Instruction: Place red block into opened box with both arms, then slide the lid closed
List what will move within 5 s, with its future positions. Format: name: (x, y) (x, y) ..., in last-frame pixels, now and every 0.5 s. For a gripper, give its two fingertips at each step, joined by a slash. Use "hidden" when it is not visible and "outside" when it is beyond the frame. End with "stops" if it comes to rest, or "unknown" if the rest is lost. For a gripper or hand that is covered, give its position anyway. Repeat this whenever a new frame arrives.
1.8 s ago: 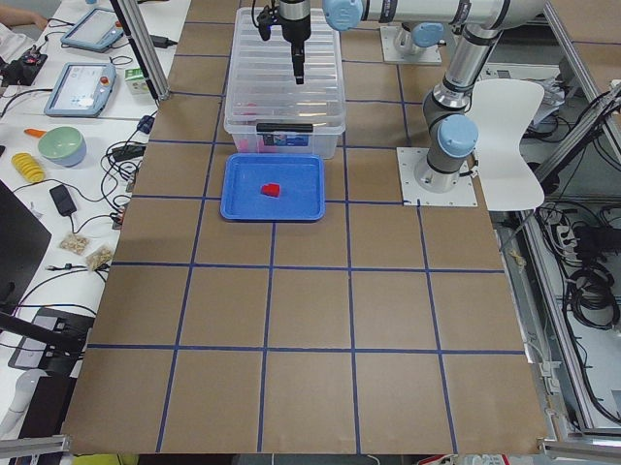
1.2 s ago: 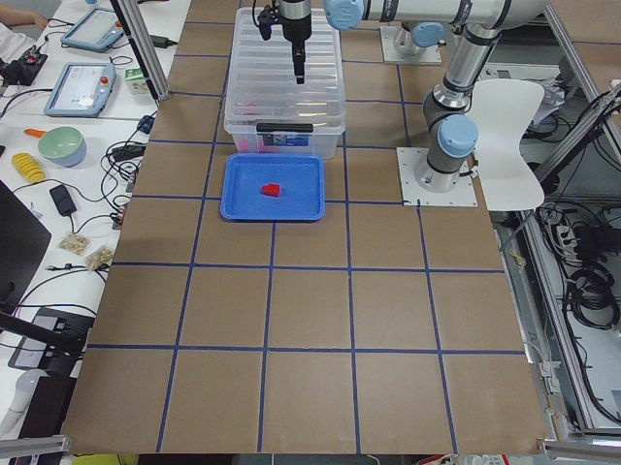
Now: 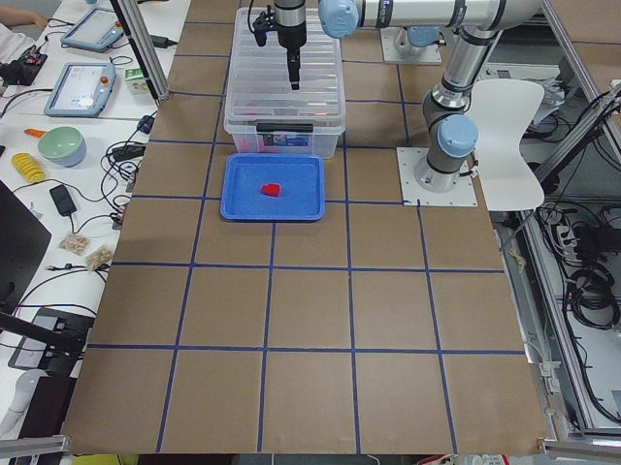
red block: (271, 190) (271, 190) (271, 190) (271, 190) (271, 190) (271, 190) (271, 190) (271, 190) (271, 190) (267, 180) (259, 160)
clear ribbed plastic lid: (286, 62) (286, 62) (286, 59) (286, 56) (286, 52) (286, 46) (286, 40) (287, 35) (287, 30) (287, 26) (288, 25)
robot's left gripper: (295, 90)/(295, 71) (289, 100)/(286, 80) (285, 112)/(283, 92) (276, 139)/(276, 117) (266, 164)/(269, 142) (264, 181)/(269, 160) (267, 191)/(272, 169) (270, 200)/(274, 178) (271, 201)/(275, 183) (273, 196)/(274, 187) (260, 183)/(262, 175)
robot's right gripper: (281, 14)/(283, 2) (284, 18)/(284, 5) (284, 15)/(284, 2) (284, 12)/outside (284, 9)/outside (284, 5)/outside (285, 1)/outside outside outside outside outside

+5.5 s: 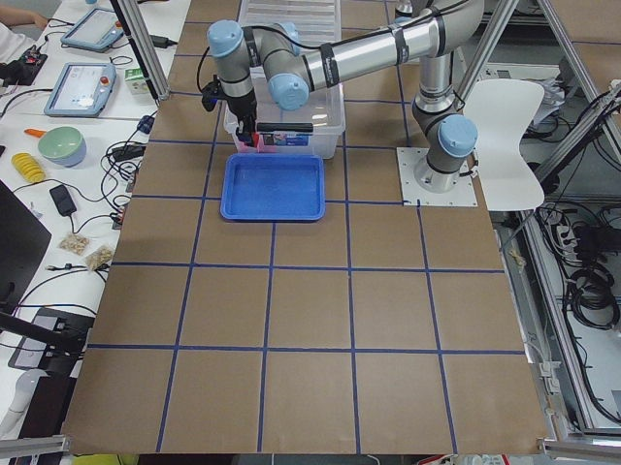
red block: (250, 139) (263, 116) (272, 105) (277, 117) hidden hidden hidden hidden hidden hidden hidden
robot's left gripper: (252, 145)/(254, 137) (264, 106)/(265, 98) (276, 111)/(277, 104) (281, 123)/(282, 116) (282, 129)/(282, 122) (282, 135)/(283, 128) (282, 137)/(283, 130) (285, 136)/(285, 129) (285, 136)/(285, 129) (282, 139)/(283, 123) (276, 131)/(277, 112)

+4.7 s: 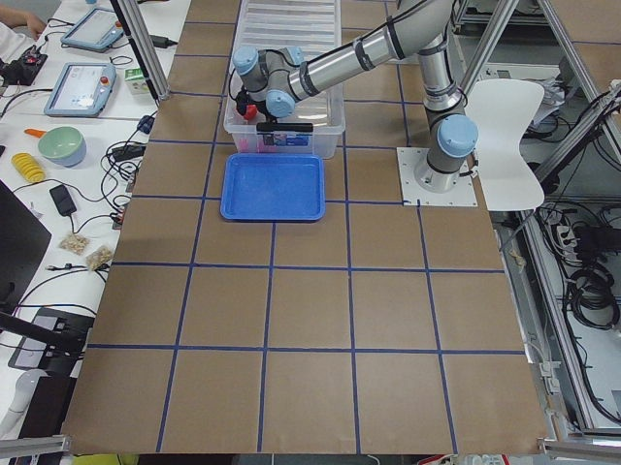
clear ribbed plastic lid: (288, 23) (288, 23) (288, 23) (288, 23) (288, 23) (288, 23) (288, 27) (288, 32) (287, 37) (287, 45) (287, 55)
robot's left gripper: (280, 137)/(281, 121) (275, 125)/(276, 105) (274, 101)/(275, 82) (287, 75)/(289, 55) (303, 78)/(304, 59) (306, 86)/(307, 66) stops
robot's right gripper: outside outside outside outside outside outside outside outside outside (293, 5)/outside (291, 11)/outside

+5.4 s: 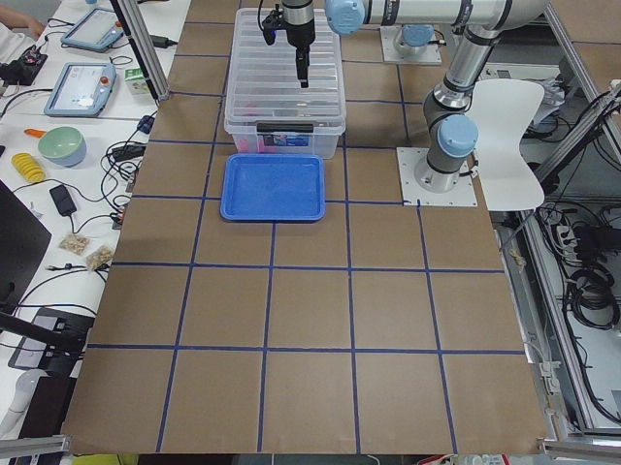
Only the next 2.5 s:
robot's right gripper: (291, 12)/(292, 1) (289, 9)/outside outside outside outside outside

